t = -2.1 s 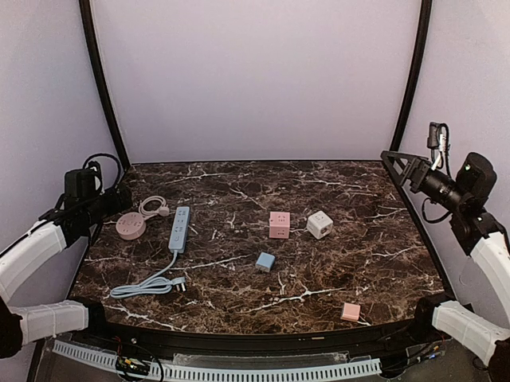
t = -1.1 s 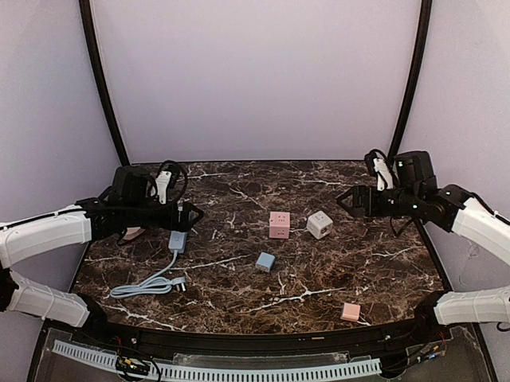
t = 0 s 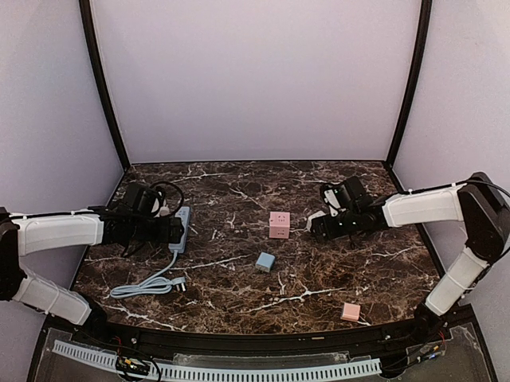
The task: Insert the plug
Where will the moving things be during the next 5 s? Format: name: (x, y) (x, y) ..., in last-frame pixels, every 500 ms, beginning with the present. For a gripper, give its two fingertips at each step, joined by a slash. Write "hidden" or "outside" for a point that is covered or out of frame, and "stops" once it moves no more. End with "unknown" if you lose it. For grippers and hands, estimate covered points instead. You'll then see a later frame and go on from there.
white cube socket adapter: (320, 224) (320, 224) (314, 221) (304, 218) (287, 237) (277, 246) (274, 250) (273, 252) (271, 250) (275, 230) (273, 220)
left gripper: (182, 236)/(182, 226) (193, 233)/(191, 227) (208, 234)/(206, 228) (228, 235)/(226, 226) (238, 240)/(235, 218) (247, 251)/(249, 226) (261, 261)/(264, 237) (268, 266)/(269, 243) (267, 265)/(268, 241) (272, 246)/(270, 220) (272, 237)/(268, 212)
right gripper: (312, 220)/(315, 234) (312, 219)/(313, 233) (311, 213)/(308, 227) (307, 210)/(300, 224) (293, 225)/(286, 243) (284, 232)/(276, 253) (281, 234)/(274, 257) (279, 233)/(273, 259) (277, 222)/(274, 255) (281, 211)/(275, 240) (283, 208)/(274, 234)

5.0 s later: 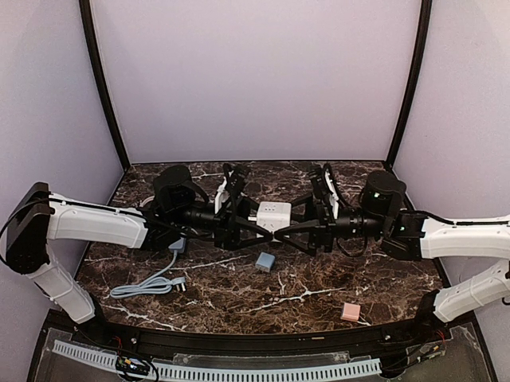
white cube socket adapter: (273, 220) (273, 220) (273, 219) (280, 222) (300, 210) (301, 213) (303, 214) (302, 219) (300, 225) (295, 239) (311, 243)
blue corded power strip: (179, 229) (179, 229) (179, 229) (179, 229) (179, 229) (180, 229) (187, 229) (208, 235) (238, 256) (253, 266) (275, 276)
small blue plug: (265, 262) (265, 262) (265, 262) (265, 262) (265, 262) (265, 262) (265, 262) (265, 262) (266, 262) (274, 268) (293, 282)
left gripper: (272, 237)/(268, 212) (272, 236)/(268, 212) (272, 236)/(268, 212) (254, 243)/(251, 218) (204, 244)/(205, 236) (185, 257)/(190, 246) (181, 253)/(192, 247) (197, 257)/(205, 250) (230, 276)/(219, 260) (244, 284)/(234, 269) (260, 293)/(251, 278)
right gripper: (283, 208)/(274, 234) (284, 207)/(275, 229) (284, 206)/(273, 228) (289, 208)/(277, 230) (308, 199)/(293, 218) (310, 203)/(294, 220) (311, 205)/(296, 222) (310, 209)/(295, 225) (306, 216)/(294, 229) (298, 228)/(290, 241) (313, 232)/(306, 245)

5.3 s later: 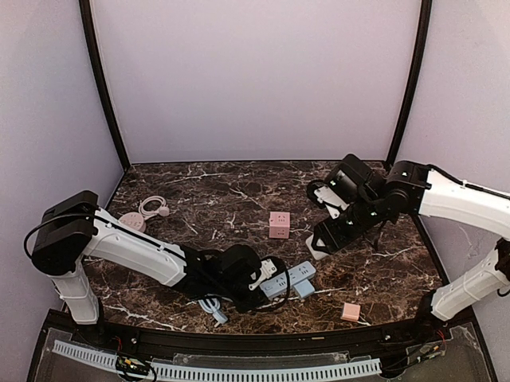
white cube socket adapter: (320, 245) (310, 256) (306, 263) (306, 265) (306, 265) (307, 265) (306, 265) (305, 266) (304, 266) (304, 266) (310, 262)
right gripper: (321, 235)/(314, 247) (315, 249)/(302, 258) (313, 257)/(297, 264) (314, 257)/(297, 266) (313, 257)/(297, 266) (314, 258)/(297, 267) (313, 258)/(297, 267) (313, 258)/(295, 266) (312, 258)/(295, 266) (313, 258)/(295, 266) (323, 248)/(292, 261)

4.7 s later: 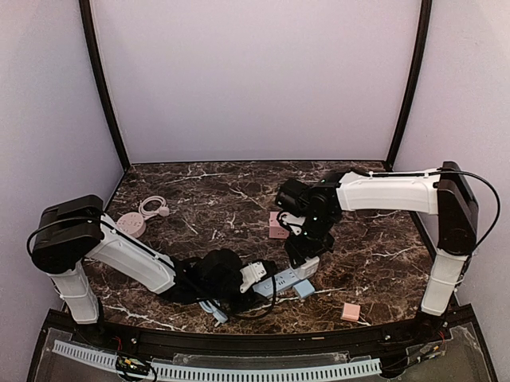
white cube socket adapter: (304, 266) (313, 260) (320, 248) (320, 243) stops
blue corded power strip: (282, 283) (290, 277) (299, 267) stops
small blue plug: (304, 290) (304, 290) (304, 290) (304, 290) (305, 290) (306, 290) (307, 290) (305, 290) (300, 289) (308, 279) (308, 281)
left gripper: (262, 301)/(254, 286) (274, 295)/(265, 281) (289, 285)/(278, 272) (297, 279)/(287, 267) (306, 283)/(297, 270) (306, 301)/(299, 282) (309, 299)/(303, 281) (309, 298)/(300, 282) (301, 298)/(295, 281) (307, 290)/(302, 273) (306, 292)/(301, 275)
right gripper: (313, 258)/(295, 266) (326, 244)/(295, 258) (327, 240)/(319, 250) (325, 232)/(324, 244) (326, 225)/(329, 237) (333, 223)/(338, 237) (333, 224)/(339, 237) (331, 228)/(337, 241) (324, 241)/(333, 251) (319, 257)/(314, 271) (312, 269)/(310, 280)

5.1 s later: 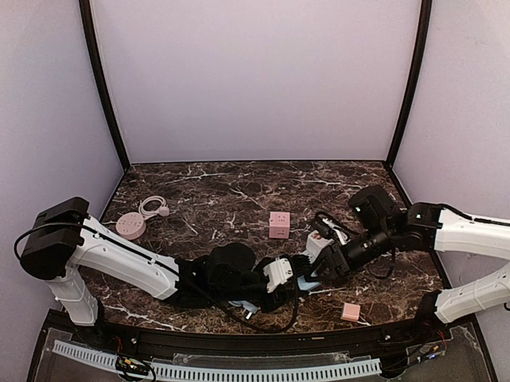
white cube socket adapter: (320, 243) (320, 243) (320, 243) (320, 243) (320, 245) (320, 244) (320, 249) (320, 262) (318, 276) stops
blue corded power strip: (300, 263) (300, 263) (300, 263) (300, 264) (299, 265) (299, 264) (298, 268) (295, 281) (293, 293) stops
small blue plug: (308, 282) (308, 283) (312, 263) (324, 233) (321, 225) (322, 225) (313, 240) (305, 265) (295, 285) (293, 290) (292, 289)
left gripper: (306, 292)/(301, 275) (306, 294)/(302, 276) (299, 303)/(291, 278) (284, 303)/(278, 284) (281, 299)/(275, 283) (284, 286)/(275, 274) (281, 287)/(272, 274) (270, 299)/(263, 285) (264, 310)/(258, 294) (258, 316)/(253, 295) (253, 315)/(249, 296)
right gripper: (311, 271)/(310, 281) (310, 272)/(310, 282) (313, 254)/(311, 265) (327, 226)/(322, 238) (326, 220)/(321, 232) (327, 220)/(322, 232) (321, 235)/(314, 245) (311, 259)/(307, 269) (299, 279)/(298, 290) (296, 283)/(296, 293) (294, 282)/(295, 293)

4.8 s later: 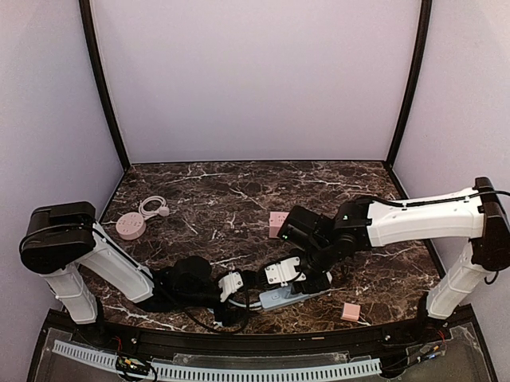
left gripper: (253, 315)/(249, 296) (253, 315)/(249, 296) (253, 315)/(249, 296) (253, 315)/(249, 296) (253, 315)/(249, 296) (253, 315)/(249, 296) (253, 314)/(248, 295) (248, 309)/(241, 290) (248, 306)/(237, 287) (246, 307)/(237, 287) (243, 309)/(233, 290)

